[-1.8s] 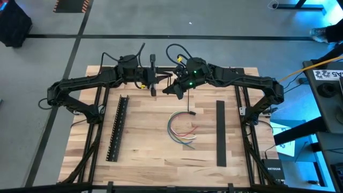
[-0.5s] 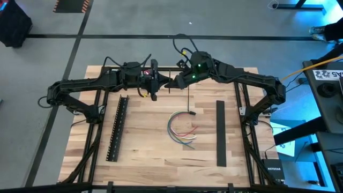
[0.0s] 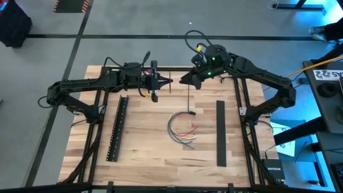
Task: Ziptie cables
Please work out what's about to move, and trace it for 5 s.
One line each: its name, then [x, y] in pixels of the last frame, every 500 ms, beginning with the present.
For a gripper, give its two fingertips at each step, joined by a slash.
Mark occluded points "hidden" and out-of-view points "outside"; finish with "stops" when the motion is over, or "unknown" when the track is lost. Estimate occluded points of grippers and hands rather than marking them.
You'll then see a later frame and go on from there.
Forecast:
black zip tie: [170, 82] [170, 83] [171, 81] [173, 79] [173, 79] [177, 85] [181, 90] [183, 92] [183, 95] [181, 99] [180, 102]
robot's left gripper: [172, 80]/[172, 80] [172, 81]/[172, 81] [172, 82]/[172, 82] [170, 87]/[170, 87] [170, 89]/[170, 89] [179, 97]/[179, 97] [186, 103]/[186, 103] [186, 102]/[186, 102] [185, 101]/[185, 101] [179, 101]/[179, 106] [183, 110]/[182, 117]
robot's right gripper: [180, 82]/[181, 79] [169, 80]/[169, 75] [168, 77]/[168, 76] [177, 60]/[177, 60] [194, 69]/[196, 64] [187, 101]/[187, 95] [186, 105]/[187, 101] [182, 103]/[184, 100] [184, 100]/[185, 100] [199, 101]/[200, 100] [201, 108]/[201, 107]

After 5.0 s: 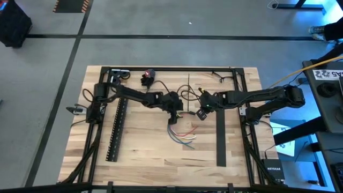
robot's right gripper: [201, 108]/[201, 107] [200, 107]/[201, 107] [198, 107]/[199, 107] [197, 109]/[197, 109] [189, 108]/[189, 108] [188, 111]/[188, 111] [183, 109]/[183, 108] [182, 113]/[184, 111] [185, 113]/[187, 107] [197, 111]/[198, 105] [202, 117]/[203, 112]

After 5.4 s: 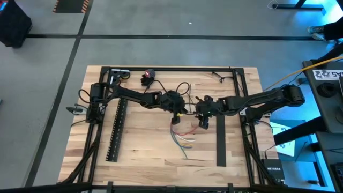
robot's right gripper: [195, 117]/[197, 111] [201, 114]/[203, 109] [198, 115]/[199, 109] [192, 116]/[193, 110] [194, 114]/[195, 107] [196, 116]/[197, 110] [187, 115]/[188, 109] [187, 119]/[187, 113] stops

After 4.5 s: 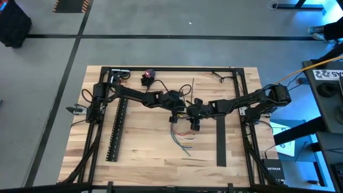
black zip tie: [184, 101] [185, 103] [187, 105] [189, 107] [189, 109] [188, 109] [187, 109] [188, 107] [189, 106] [189, 108] [188, 109]
robot's left gripper: [186, 108]/[186, 113] [188, 106]/[187, 110] [186, 111]/[186, 111] [186, 112]/[186, 112] [188, 109]/[188, 110] [190, 108]/[189, 110] [191, 109]/[189, 111] [186, 105]/[185, 107] [185, 107]/[184, 111] [191, 110]/[190, 113] [192, 116]/[190, 118]
robot's right gripper: [187, 119]/[188, 113] [187, 119]/[189, 114] [187, 119]/[190, 114] [198, 118]/[199, 112] [195, 121]/[197, 115] [193, 122]/[194, 116] [191, 122]/[192, 116] stops

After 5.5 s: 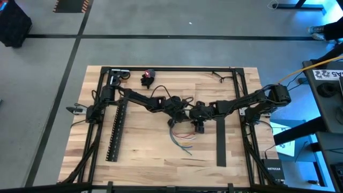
black zip tie: [188, 110] [188, 111] [189, 112] [190, 112] [194, 110] [197, 109] [197, 110] [195, 114] [194, 118] [196, 117] [194, 114]
multicolored cable bundle: [182, 131] [181, 131] [180, 131] [181, 130] [185, 128] [190, 125] stops
robot's left gripper: [188, 119]/[188, 119] [187, 118]/[187, 118] [187, 119]/[187, 119] [184, 120]/[184, 120] [182, 120]/[182, 120] [186, 106]/[186, 107] [189, 105]/[190, 111] [196, 105]/[198, 112] [196, 104]/[197, 109] [191, 108]/[192, 109] [189, 112]/[190, 113]
robot's right gripper: [191, 122]/[192, 117] [194, 125]/[195, 119] [192, 127]/[193, 123] [202, 120]/[202, 119] [207, 112]/[207, 110] [206, 110]/[207, 109] [206, 109]/[206, 108] [204, 109]/[204, 107] [202, 108]/[203, 107] [202, 108]/[203, 107] [204, 105]/[205, 104]

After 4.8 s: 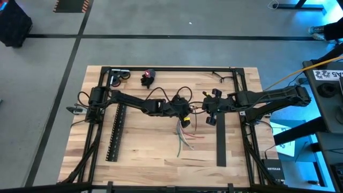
black zip tie: [196, 116] [192, 111] [189, 107] [189, 106] [189, 105] [190, 105] [192, 106] [194, 106] [194, 107] [191, 105] [190, 104]
multicolored cable bundle: [188, 124] [188, 123] [189, 122] [190, 122] [190, 122] [191, 121] [192, 119] [192, 118] [192, 117] [190, 117] [189, 115]
robot's left gripper: [190, 112]/[190, 113] [189, 112]/[190, 113] [184, 114]/[186, 119] [185, 100]/[189, 103] [188, 104]/[191, 107] [190, 104]/[192, 106] [186, 108]/[186, 108] [180, 111]/[180, 111] [184, 107]/[184, 108] [187, 99]/[188, 105] [190, 98]/[191, 103]
robot's right gripper: [203, 107]/[204, 106] [206, 104]/[206, 103] [205, 105]/[206, 104] [204, 105]/[205, 104] [204, 106]/[205, 104] [204, 105]/[205, 104] [205, 103]/[205, 102] [208, 100]/[209, 99] [206, 103]/[207, 101] [200, 106]/[201, 105] [197, 106]/[198, 105]

